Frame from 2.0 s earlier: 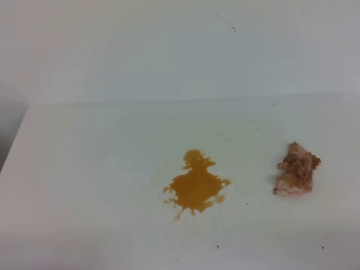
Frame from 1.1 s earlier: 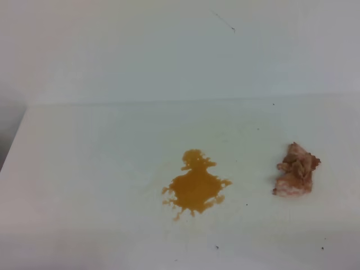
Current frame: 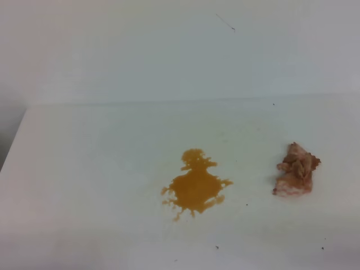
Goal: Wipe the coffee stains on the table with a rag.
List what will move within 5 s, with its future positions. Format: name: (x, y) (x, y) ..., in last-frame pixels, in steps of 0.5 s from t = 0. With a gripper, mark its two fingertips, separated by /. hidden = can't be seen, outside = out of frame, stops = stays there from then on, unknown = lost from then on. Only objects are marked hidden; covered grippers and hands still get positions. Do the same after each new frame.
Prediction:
stained pink rag: (297, 171) (297, 171) (297, 171) (297, 171) (297, 171) (297, 171) (297, 171) (297, 173) (280, 155) (203, 182) (176, 192)
robot's right gripper: outside outside outside outside outside (332, 121)/(337, 120) (296, 138)/(330, 130) (293, 165)/(320, 158) (292, 154)/(292, 154) (195, 151)/(195, 151) (175, 200)/(175, 200)

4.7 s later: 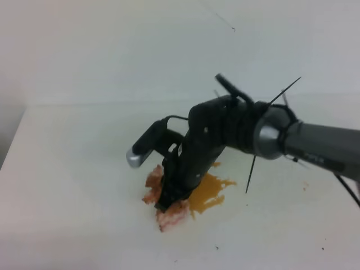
stained pink rag: (167, 199) (182, 188) (197, 177) (193, 170) (193, 190) (204, 196) (219, 185) (209, 189) (169, 188) (162, 159) (191, 153)
robot's right gripper: (173, 177)/(173, 177) (186, 197)/(186, 197) (205, 176)/(205, 176) (190, 148)/(191, 147) (197, 179)/(197, 178) (208, 197)/(208, 197) (239, 176)/(239, 176) (214, 189)/(214, 189) (172, 176)/(172, 176) (157, 149)/(157, 149) (199, 143)/(199, 143)

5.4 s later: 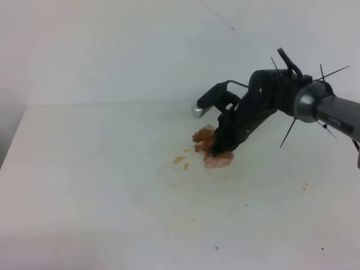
stained pink rag: (214, 147) (218, 151) (223, 155) (227, 159) (237, 175) (281, 153) (300, 177) stops
robot's right gripper: (213, 145)/(213, 145) (171, 164)/(171, 163) (203, 145)/(203, 145) (232, 159)/(233, 159) (244, 163)/(244, 163) (289, 138)/(290, 138) (306, 164)/(314, 159) (296, 154)/(323, 139) (334, 103)/(336, 102) (352, 88)/(353, 87) outside

